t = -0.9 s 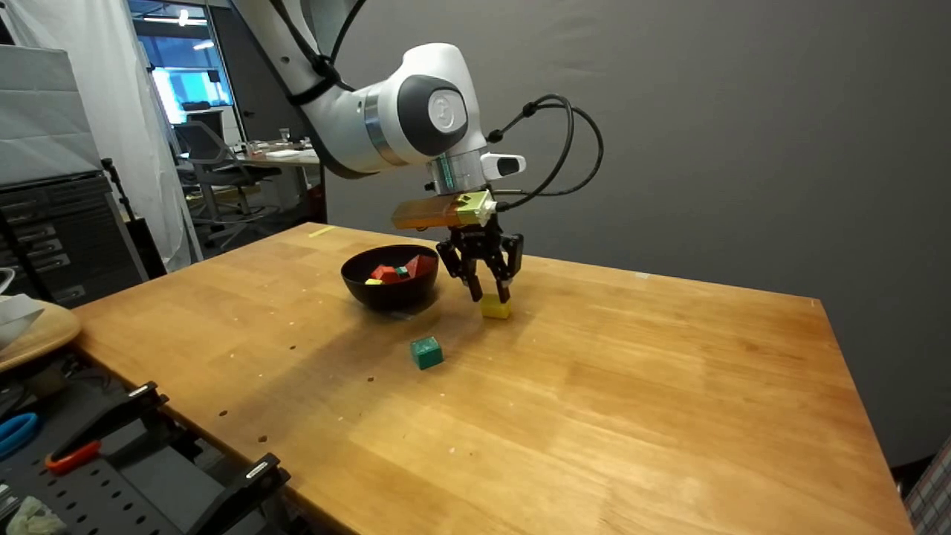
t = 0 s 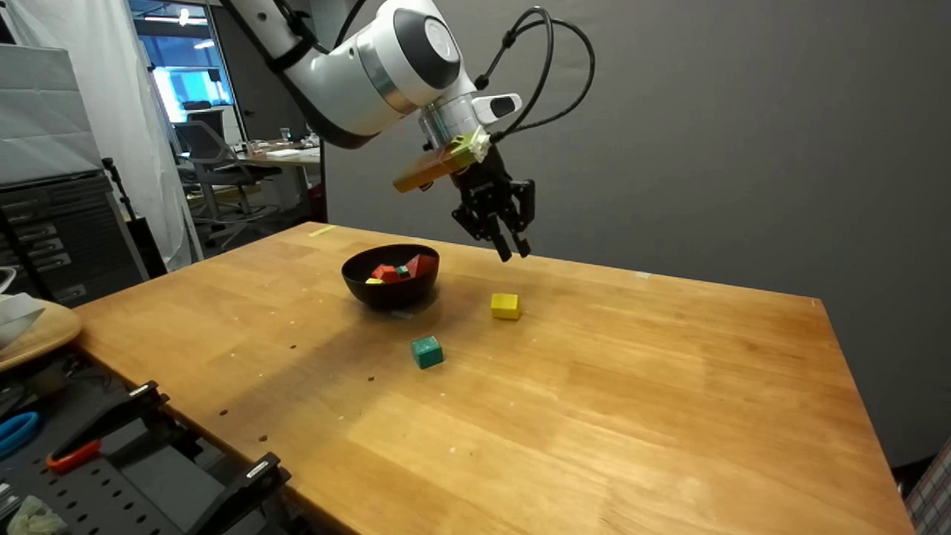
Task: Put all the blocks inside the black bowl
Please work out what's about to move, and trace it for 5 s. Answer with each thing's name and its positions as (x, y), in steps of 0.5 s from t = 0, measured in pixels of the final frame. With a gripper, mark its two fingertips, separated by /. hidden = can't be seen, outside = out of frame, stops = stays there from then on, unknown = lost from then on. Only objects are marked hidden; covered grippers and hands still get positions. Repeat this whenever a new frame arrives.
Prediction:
yellow block: (505, 306) (505, 306) (505, 306) (497, 302) (481, 263) (422, 243) (402, 266) (400, 279) (400, 279) (400, 279) hidden
gripper: (526, 256)/(509, 260) (521, 281)/(478, 287) (532, 300)/(484, 299) (509, 312)/(486, 308) (494, 270)/(471, 270) (422, 240)/(402, 244) (419, 265)/(393, 268) (433, 249)/(396, 250) (421, 306)/(397, 294) (392, 354)/(390, 321) (410, 359)/(398, 327)

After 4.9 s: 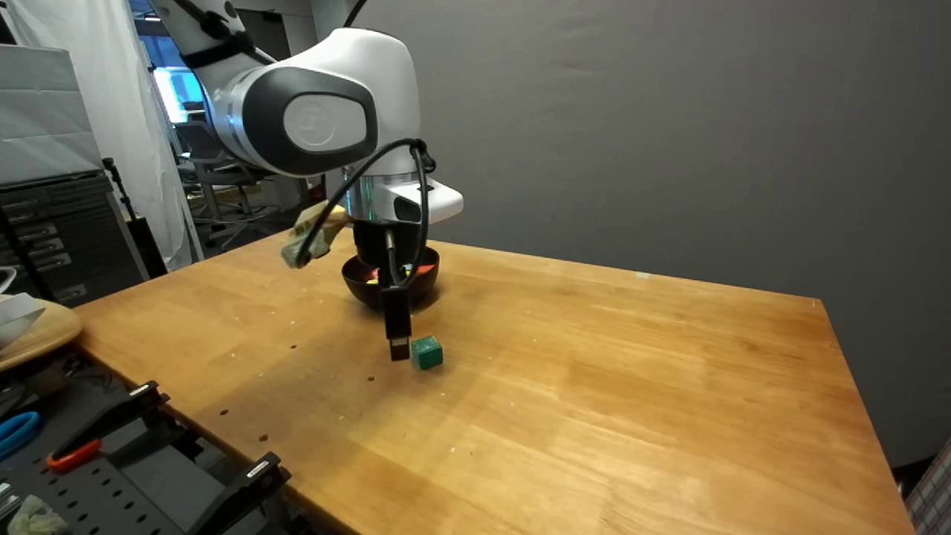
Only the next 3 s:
green block: (426, 352) (426, 352) (423, 329) (418, 294) (412, 259) (407, 202) (388, 239)
gripper: (400, 359)/(395, 324) (440, 350)/(413, 329) (431, 362)/(404, 338) (428, 363)/(416, 352) (416, 282)/(407, 273) (407, 207)/(398, 204) (385, 250)/(378, 247)

